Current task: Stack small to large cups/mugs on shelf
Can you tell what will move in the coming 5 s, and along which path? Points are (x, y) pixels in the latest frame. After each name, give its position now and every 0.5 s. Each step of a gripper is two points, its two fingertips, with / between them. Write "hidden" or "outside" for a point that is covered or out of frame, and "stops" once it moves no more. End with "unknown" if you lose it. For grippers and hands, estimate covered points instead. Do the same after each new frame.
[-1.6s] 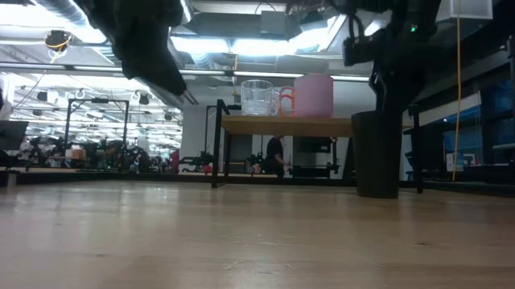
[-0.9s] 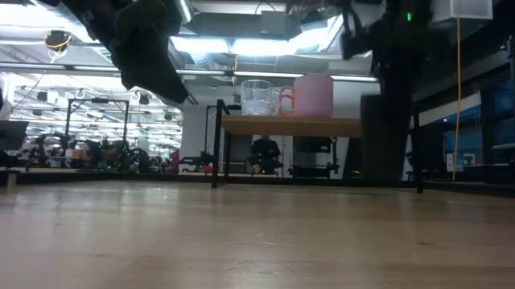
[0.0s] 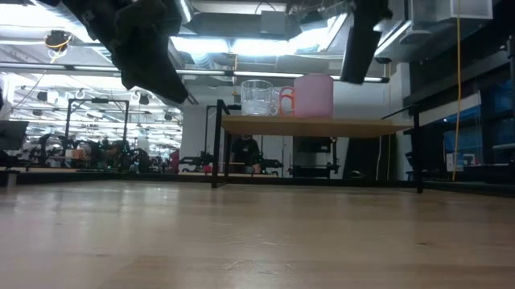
tall black cup: (360, 55) (356, 72) (351, 89) (348, 99) stops
robot's right gripper: (353, 41)/(353, 41) (344, 82)/(344, 82) (341, 85)/(343, 86) (340, 59)/(343, 61) outside outside outside outside outside/(464, 7) outside outside

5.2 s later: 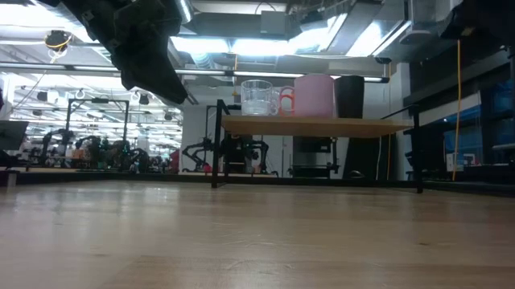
tall red cup: hidden hidden hidden hidden hidden hidden (397, 4) (345, 1) (336, 3) (378, 17) (390, 44)
robot's right gripper: outside outside outside outside outside outside outside outside outside (362, 7)/(362, 7) (391, 52)/(391, 52)

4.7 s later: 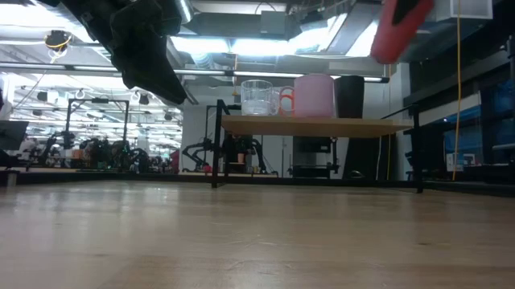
tall red cup: (402, 25) (383, 57) (365, 88) stops
robot's left gripper: (183, 102)/(185, 98) (184, 101)/(185, 98) (184, 101)/(185, 98) (184, 101)/(185, 98) (184, 101)/(185, 98) (183, 101)/(185, 98) (178, 105)/(180, 102) (160, 53)/(158, 45) (153, 41)/(149, 33) (153, 42)/(149, 35) (133, 34)/(127, 26)
robot's right gripper: (392, 22)/(392, 23) (377, 70)/(377, 70) (362, 88)/(362, 88) (363, 89)/(363, 91) (356, 67)/(357, 70) outside outside/(407, 2) outside/(397, 13) (428, 23)/(412, 38) (435, 33)/(420, 46) (432, 41)/(418, 53)

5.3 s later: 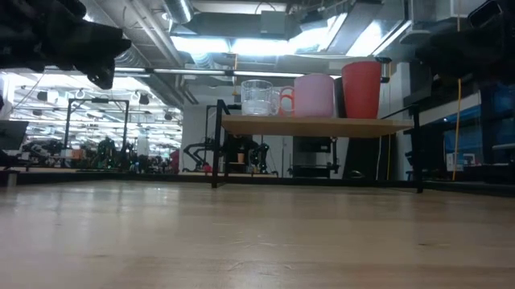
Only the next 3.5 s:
robot's left gripper: (129, 41)/(121, 33) (136, 65)/(130, 58) (135, 76)/(129, 70) stops
robot's right gripper: (432, 38)/(418, 49) (432, 51)/(418, 61) stops

